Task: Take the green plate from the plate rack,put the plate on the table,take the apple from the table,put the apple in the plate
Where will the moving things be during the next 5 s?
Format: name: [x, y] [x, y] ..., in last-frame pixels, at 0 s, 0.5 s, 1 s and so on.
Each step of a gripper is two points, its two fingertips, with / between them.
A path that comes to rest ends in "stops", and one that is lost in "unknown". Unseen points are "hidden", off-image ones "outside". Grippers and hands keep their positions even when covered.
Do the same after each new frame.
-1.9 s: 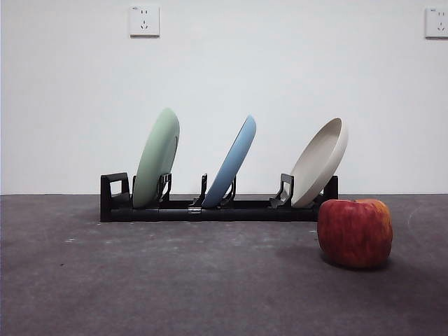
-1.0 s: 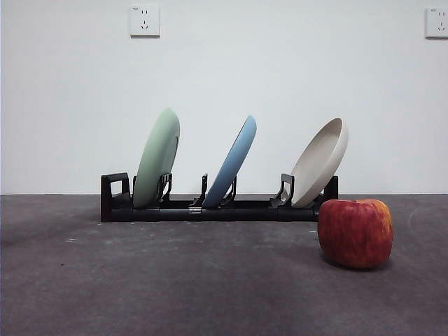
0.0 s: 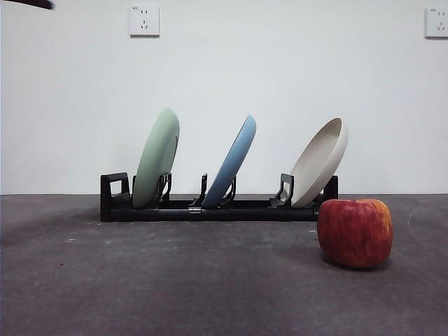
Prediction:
green plate: [157, 158] [157, 158] [157, 158] [157, 157] [161, 153] [155, 85] [126, 12] [96, 0] [127, 34] [146, 182] [160, 239]
left gripper: [53, 8]/[73, 0] [120, 44]/[143, 26] [149, 103]/[172, 89] [160, 118]/[182, 109] [170, 113]/[179, 113] [169, 43]/[175, 44] outside outside outside [192, 190]/[198, 197] [213, 246]/[220, 254]

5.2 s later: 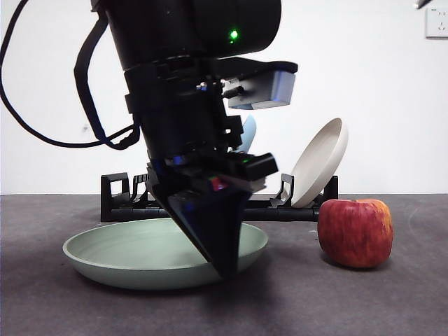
red apple: [355, 233] [355, 233] [355, 233] [360, 226] [331, 165] [202, 98] [168, 219] [170, 222] [166, 226] stops
left gripper: [223, 270]/[230, 279] [207, 159]/[264, 175] outside outside outside outside outside outside outside outside outside
right gripper: [416, 8]/[447, 52] [359, 38]/[420, 78] [304, 153]/[374, 167] [317, 248]/[394, 242] [294, 186]/[359, 186] [164, 113]/[220, 130] [133, 246]/[197, 234] [135, 251]/[199, 239] [128, 252]/[203, 240] [137, 174]/[214, 175] outside

